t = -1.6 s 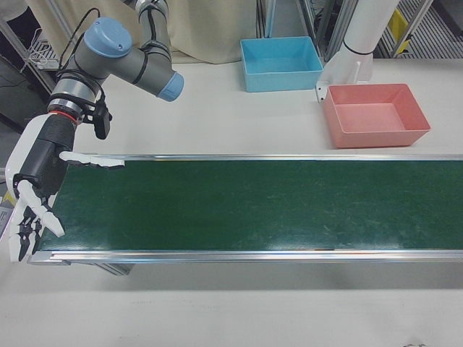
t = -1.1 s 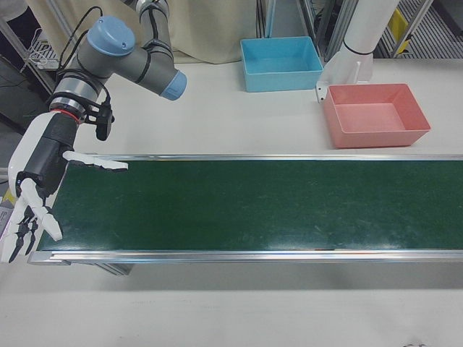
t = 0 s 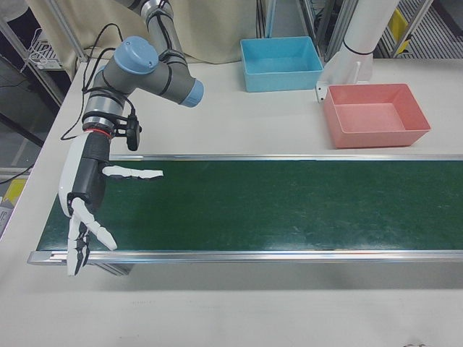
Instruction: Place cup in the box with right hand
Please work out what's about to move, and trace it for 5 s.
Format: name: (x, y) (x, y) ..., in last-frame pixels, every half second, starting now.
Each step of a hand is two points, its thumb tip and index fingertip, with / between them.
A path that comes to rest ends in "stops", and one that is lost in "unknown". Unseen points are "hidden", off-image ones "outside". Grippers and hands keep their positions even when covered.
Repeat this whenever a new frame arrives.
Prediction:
white five-fingered robot hand: (162, 174)/(115, 248) (195, 177)/(156, 248) (227, 179)/(198, 248) (242, 178)/(217, 246) (241, 174)/(216, 241) (240, 175)/(214, 241) (237, 175)/(211, 240) (234, 174)/(207, 240) (233, 171)/(204, 240) (231, 173)/(201, 239) (229, 173)/(199, 239)

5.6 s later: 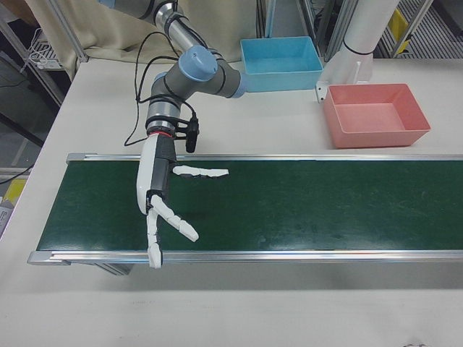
white five-fingered robot hand: (228, 172)/(197, 239) (227, 169)/(194, 240) (233, 166)/(204, 234) (239, 163)/(215, 228) (244, 158)/(222, 221) (245, 150)/(223, 212) (245, 143)/(223, 202) (245, 139)/(222, 198) (241, 145)/(218, 205) (237, 151)/(214, 211) (235, 154)/(213, 214)

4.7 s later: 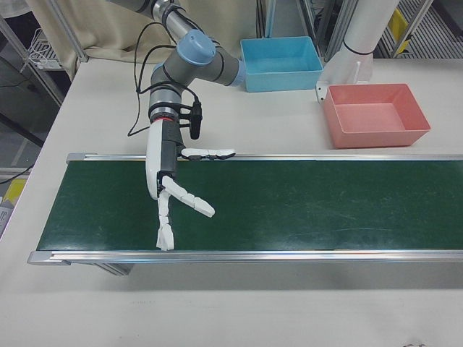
white five-fingered robot hand: (235, 153)/(213, 214) (235, 154)/(213, 214) (236, 154)/(213, 215) (237, 155)/(215, 215) (240, 157)/(219, 217) (243, 159)/(223, 218) (246, 160)/(227, 219) (248, 159)/(230, 219) (250, 159)/(233, 218) stops

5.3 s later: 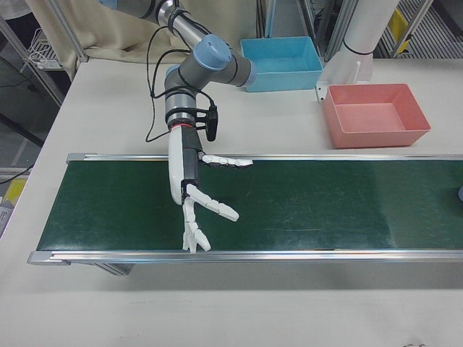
blue plastic cup: (462, 185) (462, 185) (462, 184) (459, 184) (451, 184) (442, 184) (434, 184) (425, 184) (416, 184) (407, 184) (398, 184)
white five-fingered robot hand: (252, 163)/(237, 218) (256, 162)/(243, 219) (260, 162)/(248, 221) (262, 162)/(251, 221) (263, 161)/(253, 221) (265, 161)/(256, 220) (267, 161)/(260, 220) (270, 162)/(264, 219) (273, 161)/(268, 218) (277, 159)/(272, 217) (280, 158)/(276, 216)

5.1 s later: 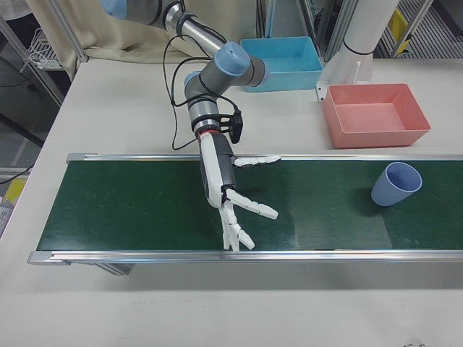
blue plastic cup: (396, 184) (387, 184) (377, 184) (368, 184) (359, 184) (350, 184) (340, 184) (331, 184) (320, 184) (311, 184) (306, 184)
white five-fingered robot hand: (281, 158)/(277, 216) (286, 157)/(283, 217) (292, 156)/(290, 218) (295, 156)/(293, 218) (295, 156)/(293, 217) (295, 156)/(292, 215) (298, 157)/(296, 215) (302, 157)/(302, 215) (309, 157)/(310, 214) (314, 158)/(318, 212) (315, 162)/(318, 210)

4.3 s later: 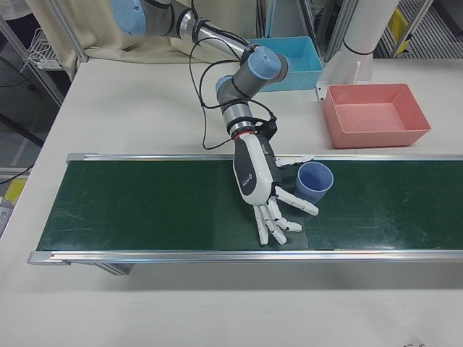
blue plastic cup: (313, 184) (308, 184) (302, 184) (302, 179) (316, 159) (330, 139) (350, 121) (364, 108) (375, 98) (377, 98) (379, 98)
white five-fingered robot hand: (314, 157)/(318, 213) (315, 161)/(318, 211) (316, 164)/(319, 209) (319, 163)/(324, 201) (329, 149)/(342, 176) (339, 134)/(360, 151) (357, 115)/(377, 127) (367, 99)/(389, 110) (372, 87)/(398, 99) stops

